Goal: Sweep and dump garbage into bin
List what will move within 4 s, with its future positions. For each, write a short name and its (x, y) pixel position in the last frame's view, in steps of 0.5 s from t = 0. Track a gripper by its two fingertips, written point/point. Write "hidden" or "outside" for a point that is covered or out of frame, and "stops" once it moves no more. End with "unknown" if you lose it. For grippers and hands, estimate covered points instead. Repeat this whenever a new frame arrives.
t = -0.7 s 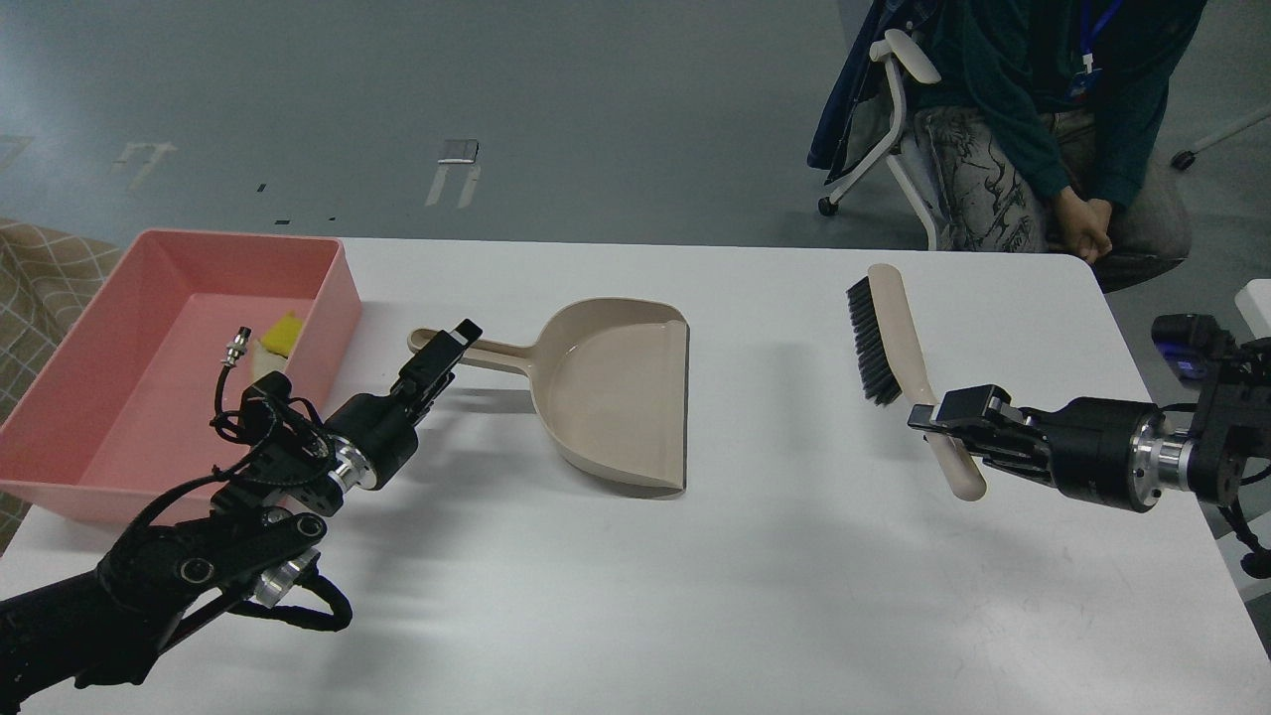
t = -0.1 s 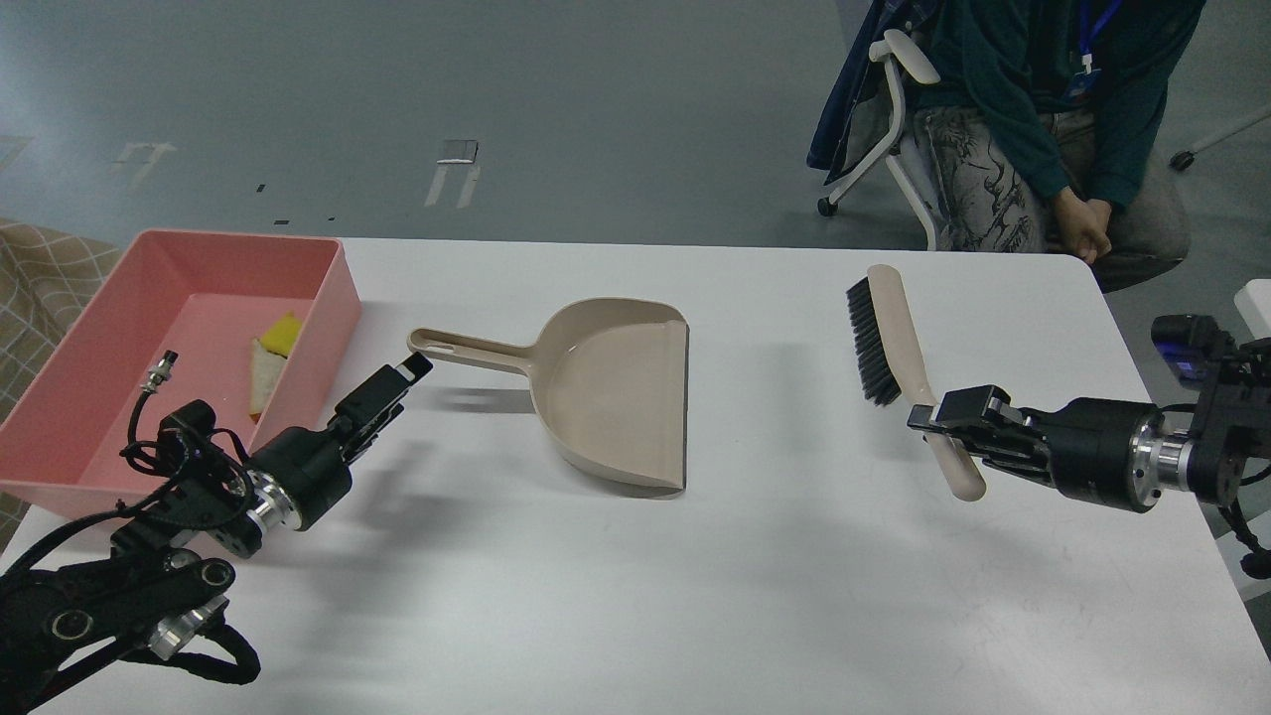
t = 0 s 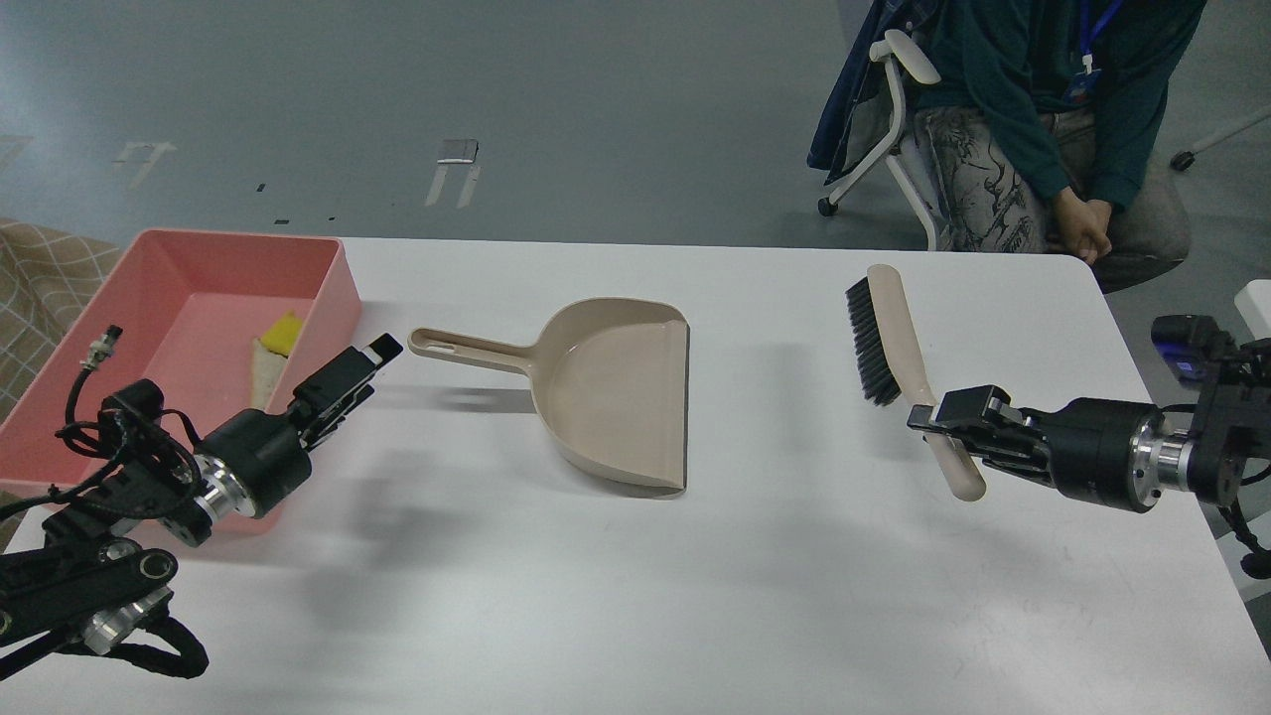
beige hand brush with black bristles: (904, 369) (906, 392) (912, 410) (923, 416) (927, 417) (916, 425) stops
robot's left gripper: (397, 350)/(372, 389) (320, 160)/(305, 210) (324, 71)/(314, 128) (330, 70)/(320, 128) (331, 70)/(321, 128) (330, 69)/(319, 127) (329, 58)/(319, 118) (323, 32)/(316, 95) outside/(387, 79)
robot's right gripper: (919, 426)/(919, 426) (919, 450)/(919, 450) (931, 471)/(931, 471) (942, 474)/(943, 474) (933, 470)/(958, 480) (925, 465)/(975, 485) (981, 385)/(1041, 414) outside/(1202, 15) outside

